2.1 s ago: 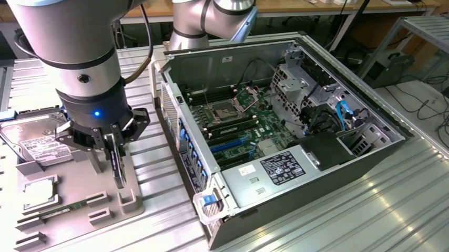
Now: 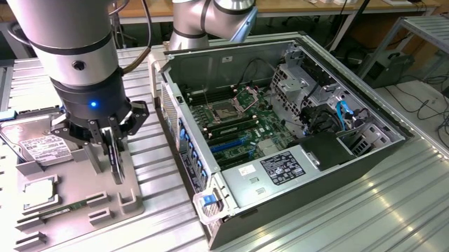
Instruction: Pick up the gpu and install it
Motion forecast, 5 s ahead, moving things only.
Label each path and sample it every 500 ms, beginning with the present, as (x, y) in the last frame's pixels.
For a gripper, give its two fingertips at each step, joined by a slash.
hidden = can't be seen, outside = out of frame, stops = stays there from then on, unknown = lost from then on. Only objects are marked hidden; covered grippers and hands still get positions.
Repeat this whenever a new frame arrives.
graphics card: (115, 155) (115, 154) (114, 154) (114, 153) (113, 152) (113, 150) (113, 149) (112, 148) (112, 147) stops
gripper: (120, 148)/(109, 150) (119, 147)/(109, 149) (119, 145)/(108, 148) (119, 145)/(108, 147) (118, 143)/(107, 145) (118, 142)/(107, 144) (118, 141)/(107, 144) (117, 140)/(106, 143) stops

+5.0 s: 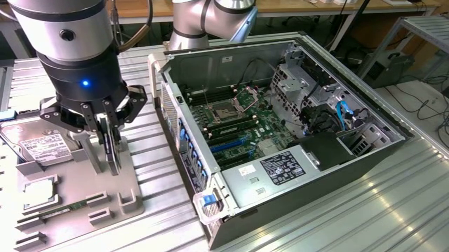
graphics card: (111, 145) (110, 144) (110, 143) (110, 141) (109, 140) (109, 138) (108, 137) (108, 136) (107, 134) stops
gripper: (116, 137)/(105, 140) (116, 136)/(104, 138) (115, 134)/(104, 137) (115, 133)/(103, 135) (114, 132)/(103, 134) (114, 131)/(102, 133) (114, 130)/(102, 132) (113, 128)/(101, 131) (113, 127)/(101, 129) stops

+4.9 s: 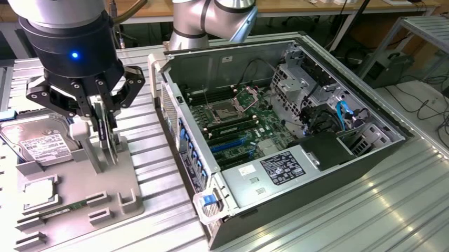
graphics card: (107, 132) (106, 131) (106, 129) (105, 127) (105, 126) (105, 124) (104, 121) (103, 119) (103, 118) stops
gripper: (112, 124)/(100, 127) (111, 123)/(99, 125) (111, 121)/(99, 124) (110, 120)/(98, 122) (110, 118)/(97, 121) (110, 117)/(97, 119) (109, 114)/(96, 117) (108, 112)/(95, 115) stops

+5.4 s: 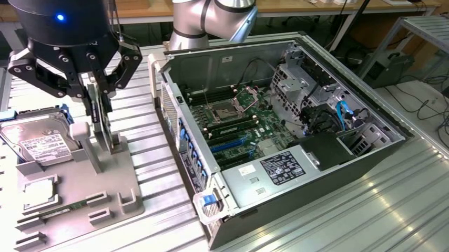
graphics card: (101, 115) (101, 113) (100, 112) (99, 110) (99, 108) (98, 107) (98, 105) (97, 104) (96, 102) (95, 99) (94, 97)
gripper: (107, 108)/(93, 111) (106, 107)/(93, 109) (106, 106)/(92, 108) (105, 104)/(92, 106) (105, 102)/(91, 104) (104, 101)/(90, 103) (104, 100)/(90, 102) (103, 98)/(89, 100) (103, 96)/(89, 99) (102, 93)/(87, 96) (101, 91)/(86, 93)

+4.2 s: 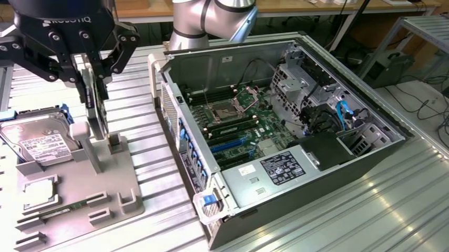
graphics card: (96, 101) (95, 98) (94, 96) (93, 94) (92, 91) (91, 89) (90, 86) (89, 85) (89, 83) stops
gripper: (103, 96)/(88, 98) (101, 92)/(87, 94) (101, 90)/(86, 92) (100, 87)/(85, 89) (99, 84)/(84, 86) (98, 82)/(83, 84) (97, 80)/(82, 82) (97, 78)/(81, 80) (96, 76)/(80, 78) stops

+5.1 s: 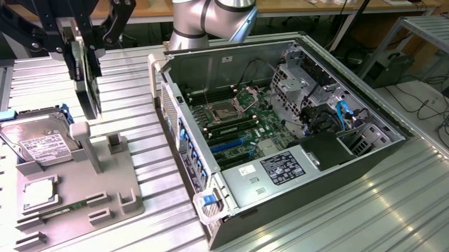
graphics card: (87, 79) (87, 78) (86, 76) (85, 74) (84, 72) (83, 71) (82, 69) (85, 68) (88, 68) (91, 67) (96, 67)
gripper: (95, 72)/(79, 74) (94, 70)/(78, 72) (94, 69)/(78, 70) (93, 67)/(77, 69) (93, 65)/(76, 67) (92, 63)/(75, 65) (91, 61)/(75, 63) (91, 61)/(74, 63) (92, 61)/(76, 62) (98, 60)/(82, 62) (104, 60)/(88, 61)

